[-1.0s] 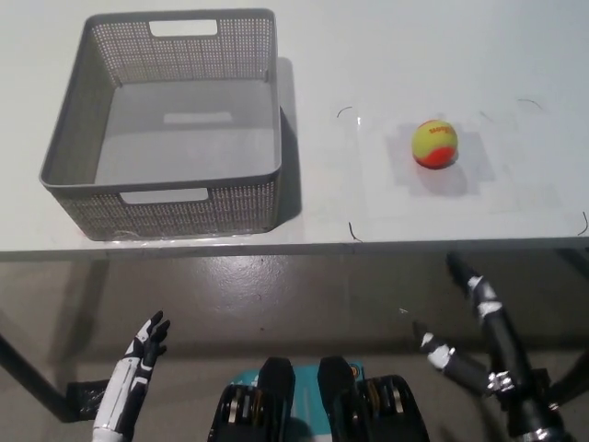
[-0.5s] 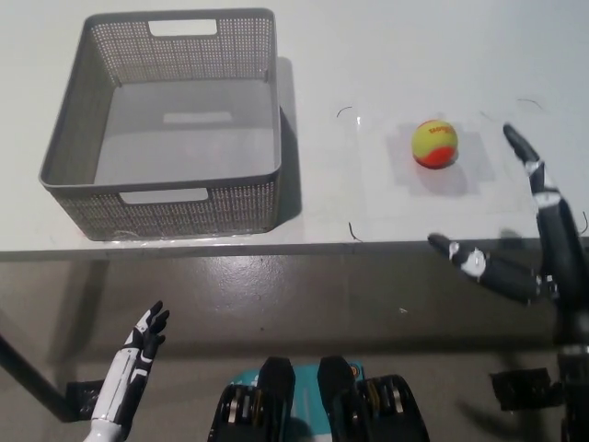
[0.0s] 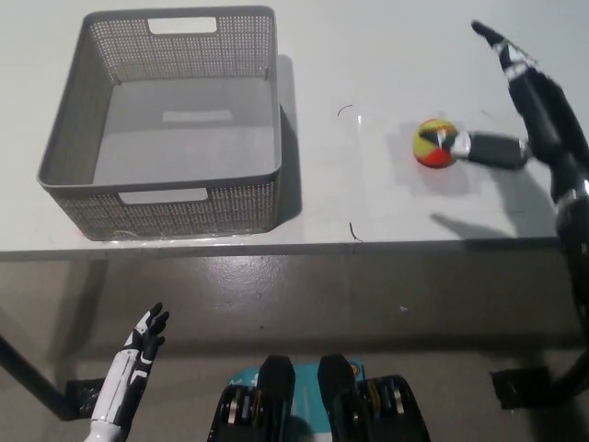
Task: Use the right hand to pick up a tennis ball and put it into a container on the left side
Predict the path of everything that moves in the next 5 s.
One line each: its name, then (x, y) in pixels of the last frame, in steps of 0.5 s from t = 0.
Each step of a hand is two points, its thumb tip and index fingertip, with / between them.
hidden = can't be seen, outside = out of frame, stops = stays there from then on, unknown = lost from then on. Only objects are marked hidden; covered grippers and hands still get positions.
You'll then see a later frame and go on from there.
yellow and orange tennis ball: (437, 143) (437, 143) (437, 143) (437, 143) (437, 143) (437, 143) (437, 143) (435, 146) (436, 141) (447, 117) (415, 68)
right robot hand: (421, 134)/(474, 25) (413, 95)/(449, 13) (418, 103)/(454, 41) (413, 130)/(446, 78) (407, 149)/(438, 101) (405, 160)/(434, 113) (407, 165)/(435, 115) (408, 154)/(429, 121) (412, 126)/(422, 121) (424, 91)/(432, 94) (398, 32)/(406, 35)

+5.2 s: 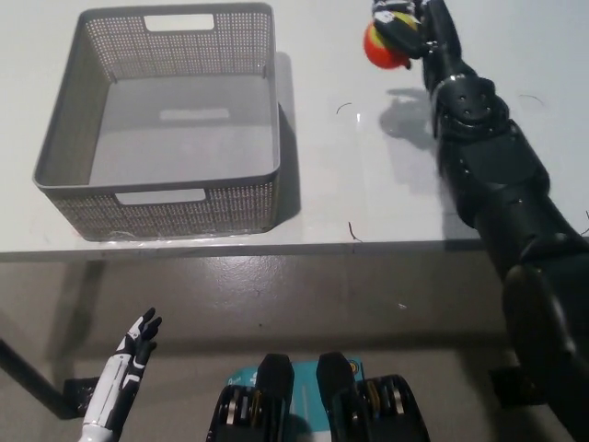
yellow and orange tennis ball: (391, 41) (288, 36) (218, 90) (161, 162) (123, 173) (105, 182) stops
left robot hand: (160, 319)/(153, 309) (162, 320)/(155, 311) (172, 320)/(166, 310) (179, 309)/(174, 299) (186, 311)/(180, 301) (186, 314)/(180, 303) (185, 319)/(180, 308) (185, 329)/(179, 318) (182, 333)/(176, 323) stops
right robot hand: (378, 3)/(386, 4) (271, 5)/(279, 3) (190, 53)/(195, 61) (147, 116)/(181, 53) (175, 97)/(214, 22) (264, 73)/(315, 0) (387, 213)/(440, 137) (435, 326)/(486, 258) (433, 358)/(482, 294) (427, 362)/(473, 296) (424, 364)/(468, 298)

